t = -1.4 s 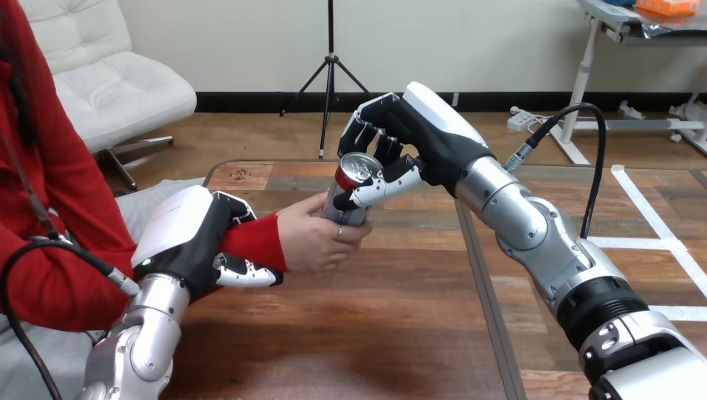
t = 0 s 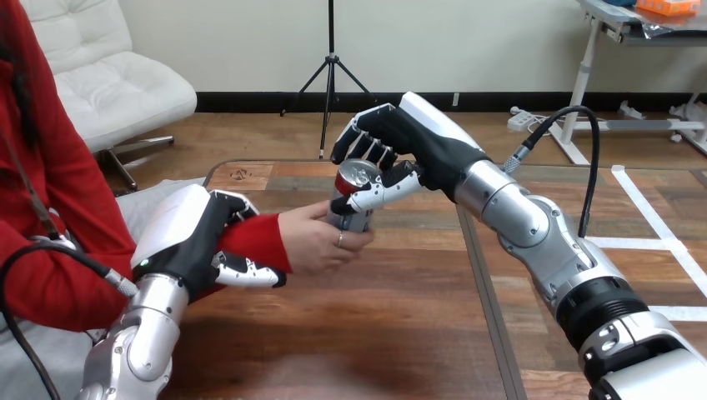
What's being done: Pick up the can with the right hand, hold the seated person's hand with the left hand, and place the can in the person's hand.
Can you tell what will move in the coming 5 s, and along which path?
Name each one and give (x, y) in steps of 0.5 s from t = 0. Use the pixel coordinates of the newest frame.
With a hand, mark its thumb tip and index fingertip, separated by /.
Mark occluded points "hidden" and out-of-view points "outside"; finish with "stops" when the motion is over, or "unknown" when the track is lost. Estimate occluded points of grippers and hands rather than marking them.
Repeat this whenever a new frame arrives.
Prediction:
red and silver can: (353, 197) (360, 173) (353, 167) (340, 175) (306, 224) (256, 237) hidden hidden (235, 243) stops
left robot hand: (281, 280)/(256, 219) (295, 262)/(273, 198) (336, 214)/(302, 139) (369, 173)/(322, 81) (378, 168)/(332, 72) (374, 186)/(340, 97) (330, 191)/(329, 113) (277, 198)/(310, 135) (237, 203)/(286, 158) (215, 189)/(265, 157) (197, 178)/(247, 157)
right robot hand: (334, 207)/(336, 159) (317, 196)/(321, 154) (323, 168)/(317, 125) (335, 137)/(314, 102) (354, 129)/(323, 89) (371, 140)/(341, 90) (428, 147)/(384, 83) (490, 165)/(427, 92) (525, 194)/(448, 122) (534, 210)/(453, 143) (541, 223)/(456, 160)
person's hand: (336, 203)/(373, 230) (341, 183)/(384, 203) (335, 174)/(376, 194) (323, 178)/(363, 195) (289, 221)/(327, 244) (237, 243)/(279, 260) (220, 248)/(261, 263) (216, 249)/(256, 263) stops

